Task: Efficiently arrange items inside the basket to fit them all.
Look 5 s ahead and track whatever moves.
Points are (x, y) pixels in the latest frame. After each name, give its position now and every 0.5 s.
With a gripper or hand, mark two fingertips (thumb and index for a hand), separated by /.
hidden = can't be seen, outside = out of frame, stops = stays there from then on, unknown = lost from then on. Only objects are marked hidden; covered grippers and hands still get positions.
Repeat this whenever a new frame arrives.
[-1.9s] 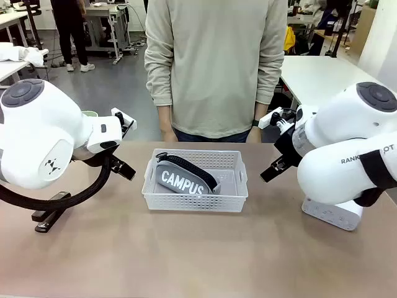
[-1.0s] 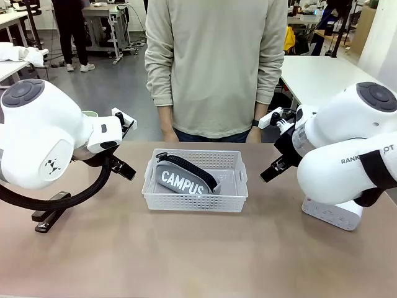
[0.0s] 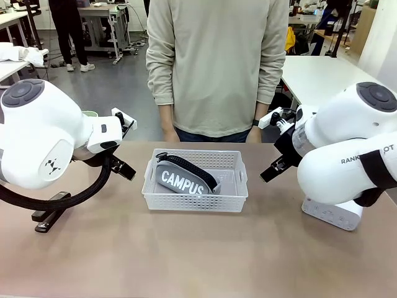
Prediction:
grey CAMPUS pencil case: (187, 176) (187, 176) (187, 176) (187, 176) (197, 173) (207, 170) (216, 169) (221, 174) (224, 176) stops
hand on the left: (179, 146)/(174, 153) (180, 146)/(175, 153) (180, 146)/(175, 153) (179, 140)/(174, 147) (194, 137)/(188, 146) (210, 134)/(203, 146) (222, 135)/(214, 149) (223, 150)/(216, 167) (222, 163)/(218, 184) (204, 135)/(202, 147) (179, 132)/(175, 139)
hand on the right: (246, 147)/(250, 154) (246, 147)/(249, 154) (245, 147)/(249, 154) (238, 142)/(244, 148) (230, 148)/(237, 154) (223, 154)/(231, 160) (218, 161)/(227, 167) (225, 171)/(236, 175) (227, 174)/(237, 177) (233, 142)/(238, 146) (236, 134)/(239, 140)
robot's left gripper: (132, 178)/(110, 164) (137, 164)/(118, 155) (19, 102)/(6, 112) outside outside outside stops
robot's right gripper: (283, 164)/(262, 178) (285, 162)/(263, 167) outside outside outside outside stops

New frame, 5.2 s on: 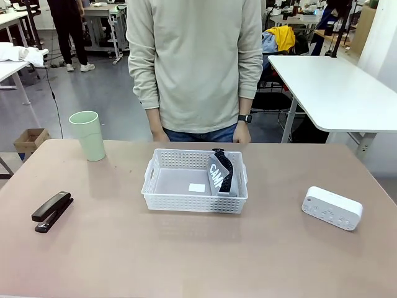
hand on the left: (169, 145)/(164, 152) (167, 146)/(162, 153) (165, 146)/(160, 153) (169, 146)/(164, 153) (175, 146)/(170, 153) (180, 146)/(175, 153) stops
hand on the right: (234, 143)/(239, 150) (232, 145)/(237, 152) (232, 146)/(237, 153) (234, 146)/(238, 153) (239, 146)/(243, 153) (243, 146)/(248, 153) stops
robot's right gripper: outside outside outside outside (389, 206)/(383, 213) (358, 195)/(359, 212) (354, 181)/(352, 200) (349, 181)/(349, 203) (335, 191)/(335, 213) (330, 200)/(330, 222) (332, 199)/(330, 220)

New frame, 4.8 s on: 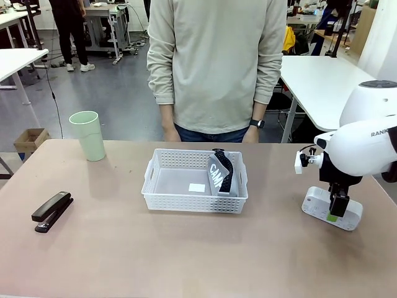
white power strip: (332, 208) (332, 208) (333, 204) (338, 194) (361, 160) (288, 154) (214, 149) (194, 153) (189, 162) (188, 179) (191, 182)
robot's right gripper: (331, 198)/(330, 220) (331, 205)/(330, 216) (330, 205)/(329, 216) (337, 189)/(336, 201) (360, 156)/(358, 170) (335, 150)/(334, 164) (218, 141)/(213, 151) (192, 155)/(184, 162) (192, 161)/(184, 168) (190, 177)/(181, 185) (196, 179)/(187, 187)

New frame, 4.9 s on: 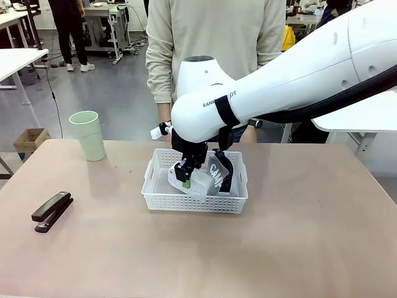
white power strip: (191, 182) (193, 183) (192, 182) (191, 182) (191, 182) (191, 182) (191, 182) (191, 182) (191, 182) (189, 183) (182, 190)
hand on the left: (178, 146)/(173, 153) (178, 146)/(173, 153) (178, 146)/(173, 153) (177, 146)/(172, 153) (177, 146)/(172, 153) (176, 146)/(171, 153) (176, 146)/(171, 153) (176, 146)/(171, 153) (180, 153)/(172, 163) (179, 165)/(174, 180) (169, 174)/(164, 189)
hand on the right: (239, 147)/(244, 153) (239, 147)/(244, 153) (239, 147)/(243, 154) (239, 147)/(243, 154) (238, 147)/(243, 154) (238, 148)/(243, 155) (238, 148)/(242, 155) (239, 148)/(243, 155) (213, 158)/(212, 168) (194, 169)/(192, 186) (192, 176)/(191, 190)
robot's right gripper: (195, 179)/(186, 187) (199, 176)/(187, 188) (198, 171)/(183, 184) (202, 154)/(184, 167) (216, 138)/(196, 145) (216, 138)/(196, 145) (217, 137)/(196, 141) (267, 111)/(242, 104) (332, 108)/(326, 77) (379, 150)/(386, 114) (373, 176)/(378, 145)

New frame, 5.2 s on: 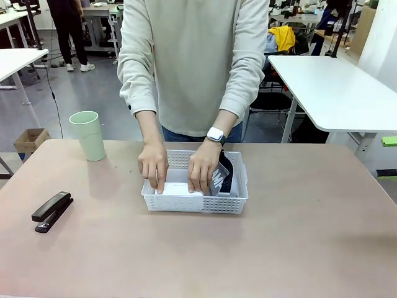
hand on the left: (166, 178)/(160, 193) (172, 130)/(169, 135) (164, 147)/(158, 153) (160, 147)/(154, 154) (164, 147)/(158, 154) (171, 146)/(166, 153) (181, 146)/(176, 153) (183, 146)/(178, 153) (176, 146)/(171, 153) (173, 146)/(168, 153) (172, 146)/(167, 153)
hand on the right: (192, 179)/(191, 192) (206, 119)/(209, 125) (233, 147)/(238, 153) (228, 145)/(233, 151) (229, 145)/(234, 152) (232, 145)/(236, 152) (245, 146)/(249, 153) (246, 147)/(251, 153) (238, 147)/(243, 154) (234, 147)/(239, 154) (233, 147)/(238, 154)
robot's left gripper: outside outside outside outside outside outside (53, 214)/(34, 201) (58, 212)/(37, 199) (72, 207)/(51, 196) (66, 213)/(44, 203) (57, 212)/(55, 212)

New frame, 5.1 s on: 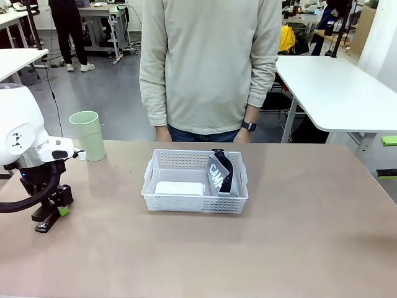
black stapler: (52, 212) (51, 211) (43, 204) (6, 145) (9, 150) (73, 151) (137, 153) (201, 155) (190, 157) (188, 165) (187, 178)
hand on the left: (172, 146)/(167, 153) (171, 146)/(166, 153) (172, 146)/(167, 153) (174, 147)/(169, 153) (176, 147)/(171, 153) stops
hand on the right: (233, 147)/(238, 154) (233, 147)/(238, 154) (234, 148)/(238, 155) (235, 148)/(239, 155) (238, 148)/(242, 155) stops
robot's left gripper: (60, 213)/(53, 210) (61, 214)/(52, 210) (55, 209)/(47, 205) (16, 150)/(9, 148) (18, 152)/(11, 150) (18, 153)/(10, 150) (126, 141)/(123, 134) (204, 163)/(204, 154) (192, 165)/(195, 157) (188, 166)/(187, 158) (191, 184)/(190, 177)

